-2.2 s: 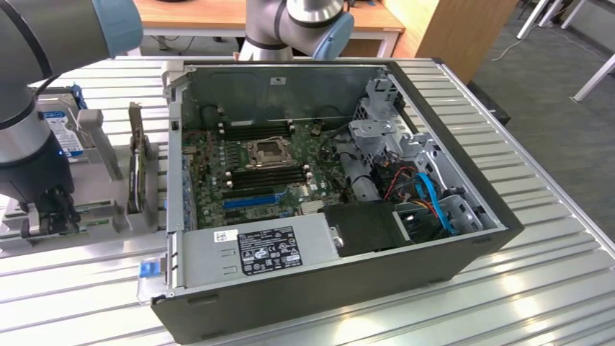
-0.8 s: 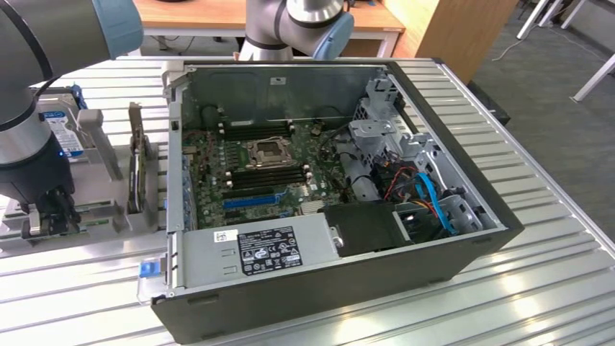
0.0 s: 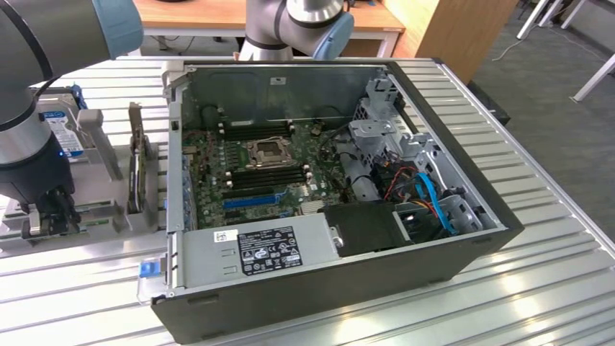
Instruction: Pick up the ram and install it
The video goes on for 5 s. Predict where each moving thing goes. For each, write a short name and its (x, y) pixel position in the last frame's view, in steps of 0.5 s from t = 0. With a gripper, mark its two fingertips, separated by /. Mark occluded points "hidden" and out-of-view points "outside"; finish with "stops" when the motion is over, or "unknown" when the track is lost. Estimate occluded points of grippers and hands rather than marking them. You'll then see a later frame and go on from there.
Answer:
green RAM stick: (56, 233) (56, 233) (56, 233) (56, 233) (56, 233) (56, 233) (55, 232) (53, 230) (52, 228) (50, 226) (47, 222)
gripper: (72, 223)/(71, 231) (73, 222)/(71, 230) (72, 224)/(72, 227) (72, 224)/(72, 227) (72, 224)/(72, 226) (72, 225)/(72, 226) (72, 224)/(72, 225) (71, 223)/(71, 224) (70, 222)/(70, 223) (69, 220)/(68, 221) (66, 216)/(65, 216)

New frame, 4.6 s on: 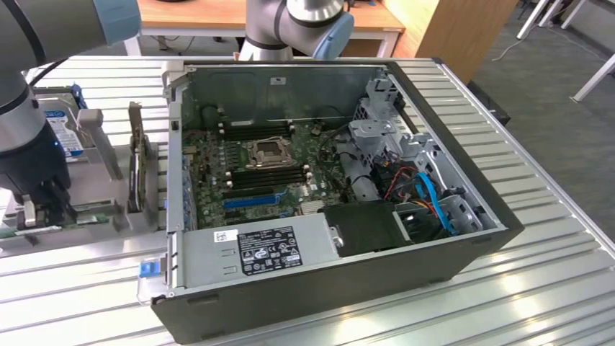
green RAM stick: (50, 226) (47, 222) (43, 217) (39, 212) (35, 208) (30, 201) (26, 196) (21, 189) (16, 183) (12, 176) (7, 167)
gripper: (68, 220)/(68, 221) (63, 213)/(63, 214) (60, 208)/(60, 209) (57, 203)/(56, 204) (53, 199)/(53, 199) (49, 193)/(49, 194) (45, 188)/(45, 189) (41, 182)/(41, 183) (36, 175)/(36, 176) (31, 168)/(31, 169) (25, 160)/(25, 161)

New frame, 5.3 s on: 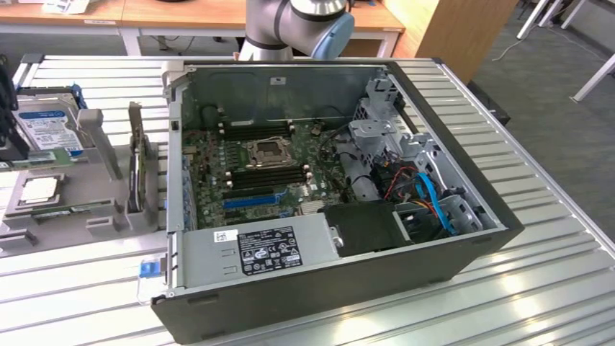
green RAM stick: (5, 162) (2, 155) (0, 148) (0, 142) (0, 136) (0, 136) (0, 136) (0, 136) (2, 135) (8, 135) (19, 134)
gripper: (22, 155)/(22, 156) (16, 147)/(16, 148) (10, 139)/(10, 140) (5, 132)/(5, 133) (2, 128)/(2, 129) (1, 127)/(1, 128) (2, 127)/(1, 128) (9, 126)/(8, 127) (19, 126)/(18, 127) (30, 126)/(29, 126) (40, 125)/(40, 126)

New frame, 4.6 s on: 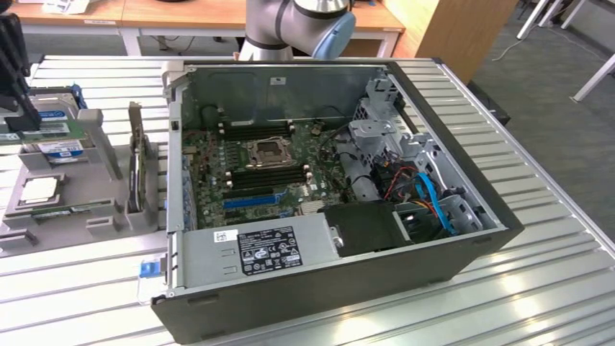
green RAM stick: (10, 135) (21, 134) (32, 133) (44, 132) (57, 131) (70, 131) (84, 130) (96, 129) (108, 128) (120, 128) (131, 127)
gripper: (32, 125)/(31, 126) (43, 125)/(42, 126) (55, 124)/(55, 125) (69, 124)/(68, 124) (83, 123)/(82, 124) (96, 122)/(96, 123) (109, 122)/(109, 123) (122, 121)/(121, 122) (133, 121)/(133, 121) (144, 120)/(144, 121) (154, 120)/(154, 120)

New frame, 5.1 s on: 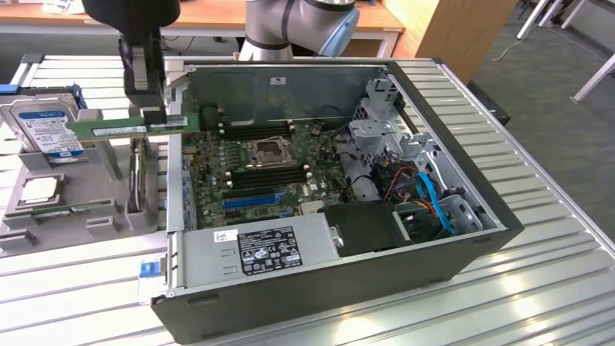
green RAM stick: (134, 127) (145, 126) (156, 125) (166, 125) (177, 125) (188, 124) (198, 124) (209, 123) (218, 123) (228, 123) (239, 123)
gripper: (156, 119)/(156, 120) (167, 119)/(167, 120) (177, 118)/(177, 119) (187, 118)/(187, 119) (197, 118)/(197, 118) (207, 117)/(207, 118) (217, 117)/(217, 118) (227, 117)/(227, 118) (236, 117)/(236, 117) (246, 116)/(247, 117) (257, 116)/(257, 117)

